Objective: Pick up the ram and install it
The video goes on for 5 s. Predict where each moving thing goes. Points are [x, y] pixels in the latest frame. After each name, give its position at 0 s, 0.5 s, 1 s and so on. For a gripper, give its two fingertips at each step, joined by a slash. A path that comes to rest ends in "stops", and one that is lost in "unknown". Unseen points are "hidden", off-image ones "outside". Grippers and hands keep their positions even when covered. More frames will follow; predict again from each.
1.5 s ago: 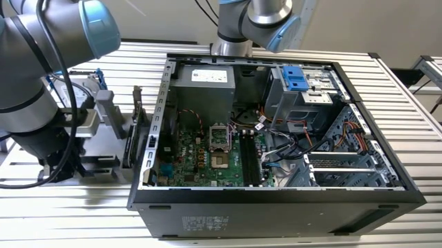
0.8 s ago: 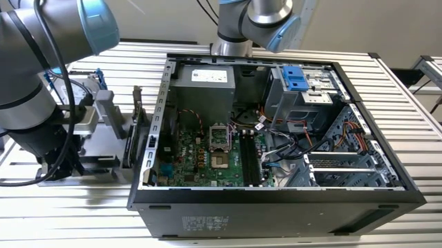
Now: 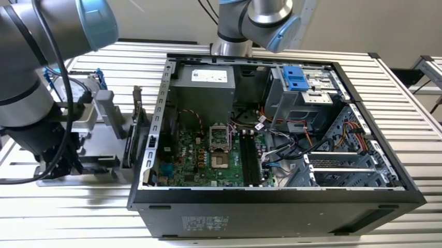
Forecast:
RAM stick: [73, 170] [72, 169] [71, 169] [70, 168] [69, 167] [68, 166] [67, 165] [67, 165] [67, 165] stops
gripper: [77, 173]/[77, 173] [77, 172]/[77, 172] [76, 171]/[76, 171] [76, 170]/[76, 170] [75, 170]/[75, 170] [74, 169]/[74, 169] [74, 168]/[74, 168] stops

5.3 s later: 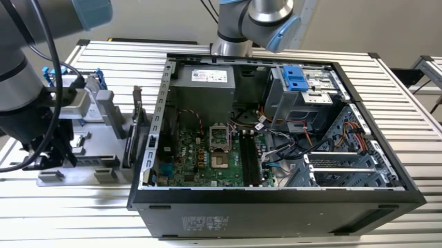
gripper: [71, 165]/[71, 165] [70, 164]/[70, 164] [70, 164]/[70, 164] [70, 163]/[70, 163] [69, 163]/[69, 163] [69, 162]/[69, 162] [68, 162]/[68, 162] [67, 161]/[67, 161] stops

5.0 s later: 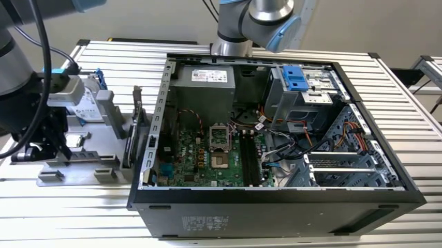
RAM stick: [58, 156] [57, 154] [56, 153] [55, 151] [54, 150] [53, 148] [52, 147] [51, 145] [49, 144] [48, 142] [47, 140]
gripper: [65, 158]/[65, 158] [64, 157]/[64, 157] [63, 155]/[63, 155] [61, 154]/[61, 154] [60, 152]/[60, 152] [59, 151]/[59, 151] [58, 149]/[58, 149] [56, 148]/[56, 148] [55, 146]/[55, 146] [54, 145]/[54, 145] [53, 143]/[53, 143]

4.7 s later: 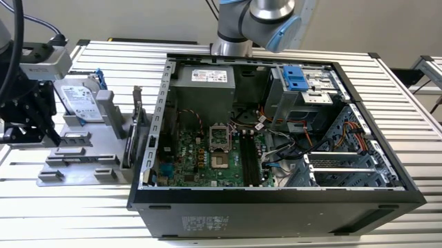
RAM stick: [48, 141] [47, 139] [46, 137] [46, 135] [45, 133] [45, 130] [44, 127] [43, 123] [43, 119] [43, 115] [43, 111]
gripper: [53, 144]/[53, 144] [52, 142]/[52, 142] [52, 140]/[52, 140] [51, 137]/[51, 137] [50, 135]/[50, 135] [50, 131]/[50, 131] [49, 128]/[49, 128] [49, 124]/[49, 124] [48, 121]/[48, 121] [48, 117]/[48, 117] [49, 112]/[49, 112]

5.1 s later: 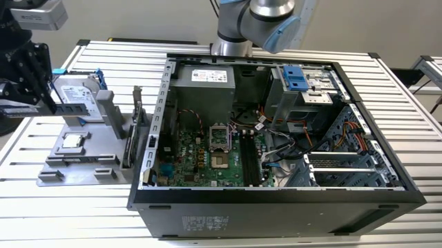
RAM stick: [43, 110] [43, 106] [43, 102] [43, 99] [43, 96] [42, 94] stops
gripper: [49, 112]/[49, 112] [50, 107]/[50, 107] [51, 103]/[51, 103] [51, 100]/[51, 100] [50, 98]/[50, 98] [49, 95]/[49, 95] [49, 95]/[49, 95] stops

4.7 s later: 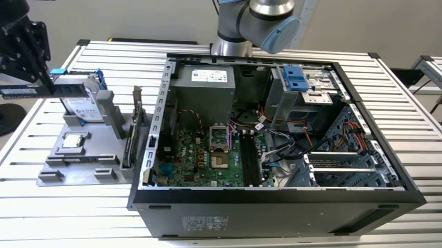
RAM stick: [41, 91] [41, 90] [41, 90] [41, 90] [41, 89] [43, 89] [45, 89] [48, 89] [52, 89] [55, 89] [58, 89]
gripper: [47, 93]/[47, 93] [47, 91]/[47, 91] [46, 90]/[46, 90] [46, 90]/[46, 90] [48, 90]/[48, 90] [50, 90]/[50, 90] [53, 90]/[53, 90] [56, 90]/[56, 90] [59, 90]/[59, 90] [62, 90]/[62, 90] [65, 91]/[65, 91]

